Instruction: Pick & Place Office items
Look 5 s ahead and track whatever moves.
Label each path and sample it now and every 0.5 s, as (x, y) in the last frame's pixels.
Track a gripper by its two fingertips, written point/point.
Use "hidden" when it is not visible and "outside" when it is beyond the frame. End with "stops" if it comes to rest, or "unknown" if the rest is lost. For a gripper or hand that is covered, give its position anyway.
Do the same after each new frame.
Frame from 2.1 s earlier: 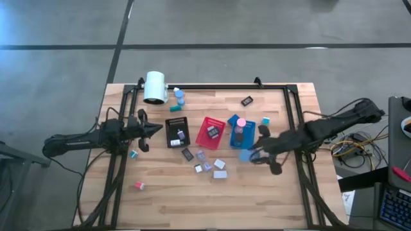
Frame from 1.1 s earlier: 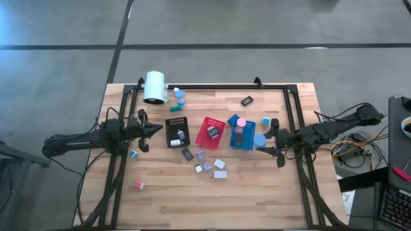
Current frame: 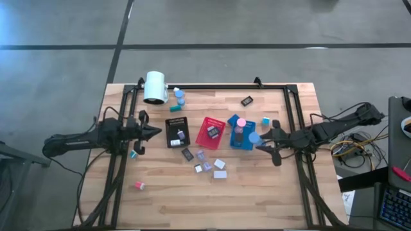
blue sand timer: (256, 139) (254, 135) (244, 134) (236, 135) (230, 135) (227, 135) (226, 135) (225, 135) (225, 134) (214, 132) (203, 129)
robot's left gripper: (162, 130)/(162, 130) (163, 131)/(163, 131) (178, 139)/(177, 142) (207, 132)/(204, 149) (222, 129)/(220, 149) (223, 124)/(222, 144) (223, 125)/(222, 145) (223, 128)/(222, 142) (223, 131)/(222, 141) (222, 131)/(221, 141) (196, 124)/(196, 134)
robot's right gripper: (255, 147)/(256, 139) (254, 141)/(255, 133) (248, 139)/(250, 131) (242, 140)/(243, 132) (237, 140)/(239, 131) (235, 140)/(236, 131) (233, 140)/(234, 132) (233, 140)/(234, 131) (233, 140)/(234, 131) (232, 140)/(234, 125) (241, 135)/(243, 121)

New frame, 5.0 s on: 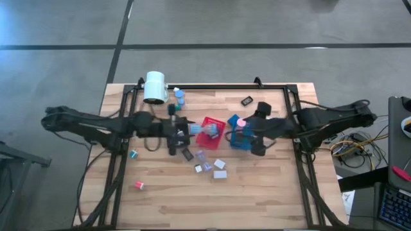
blue sand timer: (203, 129) (187, 129) (171, 129) (170, 130) (170, 131) (170, 131) (171, 131) (176, 129) (184, 124) (203, 125) (217, 127)
robot's left gripper: (196, 124)/(196, 134) (167, 119)/(169, 129) (163, 125)/(164, 134) (163, 125)/(164, 135) (164, 127)/(164, 136) (164, 127)/(164, 136) (164, 127)/(164, 136) (167, 123)/(168, 133) (177, 120)/(177, 130) (197, 121)/(197, 131) (212, 120)/(212, 130)
robot's right gripper: (241, 135)/(243, 121) (250, 140)/(249, 131) (255, 139)/(255, 139) (255, 142)/(255, 142) (257, 140)/(257, 140) (257, 140)/(257, 140) (257, 140)/(257, 140) (258, 140)/(258, 136) (257, 143)/(258, 129) (247, 138)/(252, 120) (236, 138)/(241, 120)

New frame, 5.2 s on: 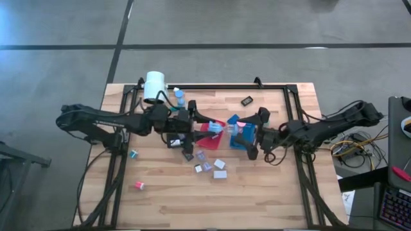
blue sand timer: (223, 128) (223, 129) (223, 129) (223, 130) (227, 130) (245, 130) (268, 127) (272, 126) (263, 132) (260, 135) (263, 123)
robot's left gripper: (216, 121)/(215, 132) (216, 121)/(216, 132) (216, 122)/(215, 133) (216, 123)/(215, 133) (215, 123)/(214, 138) (203, 127)/(199, 147) (178, 136)/(176, 143) (167, 133)/(167, 133) stops
robot's right gripper: (232, 138)/(237, 121) (231, 139)/(235, 123) (228, 137)/(232, 122) (229, 135)/(231, 126) (231, 136)/(233, 126) (253, 135)/(253, 125) (277, 133)/(275, 123) (278, 131)/(276, 123) (268, 138)/(267, 130) (265, 141)/(264, 132) (268, 124)/(270, 116)

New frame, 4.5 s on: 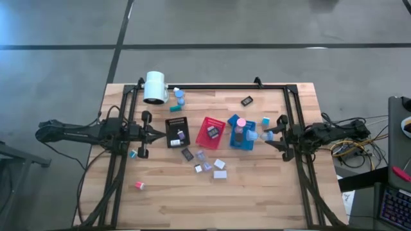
blue sand timer: (260, 135) (263, 123) (259, 121) (251, 126) (248, 129) stops
robot's right gripper: (265, 141)/(264, 132) (268, 124)/(270, 116) (261, 125)/(263, 117) (255, 130)/(256, 123) (251, 132)/(253, 125) (248, 134)/(250, 127) (247, 134)/(250, 128) (247, 134)/(249, 127) (247, 134)/(250, 126) (247, 134)/(250, 124) (246, 125)/(248, 113)

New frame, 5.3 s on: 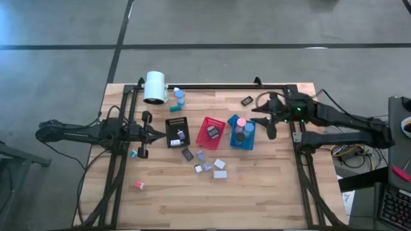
robot's left gripper: (166, 135)/(166, 136) (166, 135)/(166, 135) (166, 132)/(166, 133) (167, 130)/(167, 131) (167, 129)/(168, 130) (169, 129)/(169, 130) (178, 132)/(178, 133) (183, 144)/(182, 147) (191, 148)/(185, 157) (192, 149)/(183, 159) (192, 152)/(182, 160)
robot's right gripper: (250, 119)/(251, 112) (257, 123)/(257, 123) (261, 126)/(261, 126) (262, 130)/(262, 130) stops

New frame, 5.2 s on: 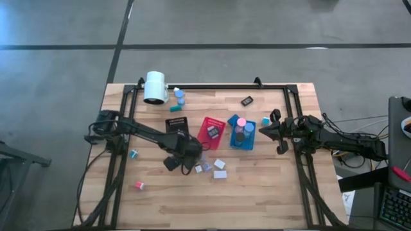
dark purple ink pad: hidden hidden hidden (169, 146) (162, 134) (162, 135) (161, 132) (167, 124) (192, 125) (208, 132) hidden
robot's left gripper: (191, 154)/(182, 161) (189, 158)/(184, 161) (189, 158)/(185, 163) (171, 138)/(170, 145) (163, 131)/(163, 138) (163, 132)/(163, 138) (163, 132)/(163, 138) (161, 118)/(163, 125) (197, 120)/(198, 126) (214, 131)/(215, 137) (213, 135)/(213, 141)

